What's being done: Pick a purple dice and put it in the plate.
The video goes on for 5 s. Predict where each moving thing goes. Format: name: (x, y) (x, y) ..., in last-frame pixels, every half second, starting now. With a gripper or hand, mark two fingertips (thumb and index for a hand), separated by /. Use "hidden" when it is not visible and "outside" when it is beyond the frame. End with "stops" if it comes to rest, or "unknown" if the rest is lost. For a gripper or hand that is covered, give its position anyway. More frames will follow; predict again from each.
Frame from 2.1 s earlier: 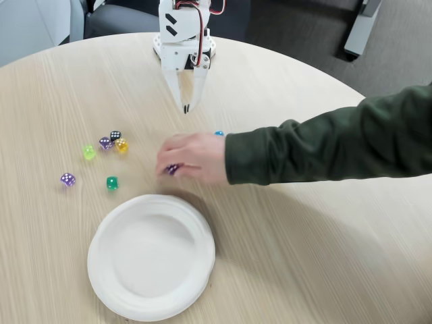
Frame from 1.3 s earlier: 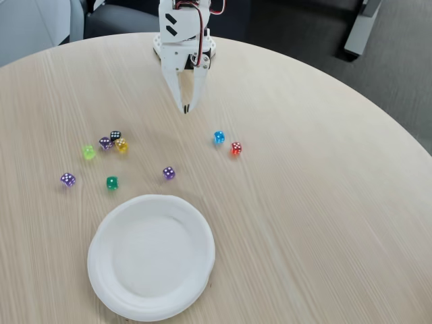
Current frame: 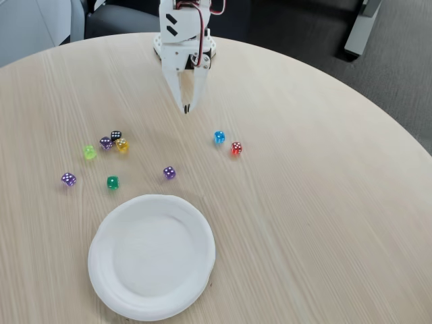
gripper: (190, 110)/(190, 110) (190, 110)/(190, 110) (192, 123)/(192, 123) (195, 155)/(195, 155) (195, 173)/(191, 175) (196, 170)/(191, 173) (200, 188)/(193, 192) (198, 168)/(191, 172) (195, 170)/(187, 175) (175, 171)/(161, 176) (157, 169)/(142, 174)

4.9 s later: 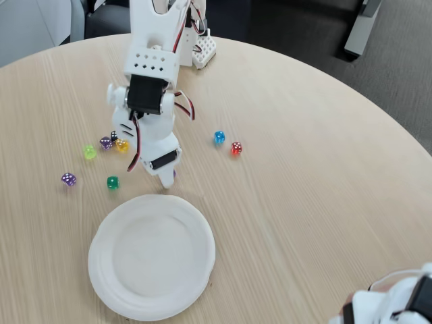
purple die: (169, 173) (170, 174) (171, 176) (169, 173) (165, 165) (221, 144) (193, 148) (101, 136) (76, 169) (95, 176) (177, 187)
human hand: outside outside outside outside outside outside outside (414, 290)/(419, 265) (388, 248)/(398, 225) (385, 323)/(371, 313) outside
gripper: (158, 169)/(142, 174) (167, 171)/(152, 176) (174, 171)/(161, 176) (175, 170)/(172, 171) (174, 166)/(170, 167) (226, 148)/(223, 150) (204, 150)/(201, 152) (113, 141)/(108, 142) (89, 172)/(84, 172) (115, 180)/(110, 180) (182, 188)/(178, 189)

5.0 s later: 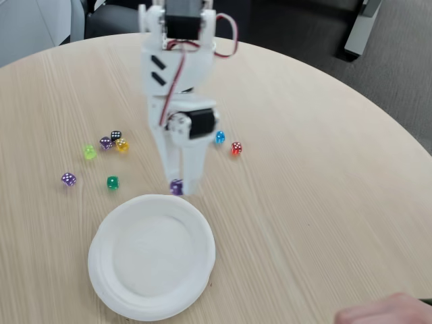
purple die: (177, 187) (173, 197) (173, 202) (176, 228) (179, 255) (182, 276) stops
gripper: (182, 188)/(178, 189) (183, 199)/(179, 200) (181, 205)/(177, 206) (181, 207)/(170, 210) (181, 195)/(181, 195) (184, 119)/(184, 119) (183, 92)/(182, 92) (183, 107)/(183, 107) stops

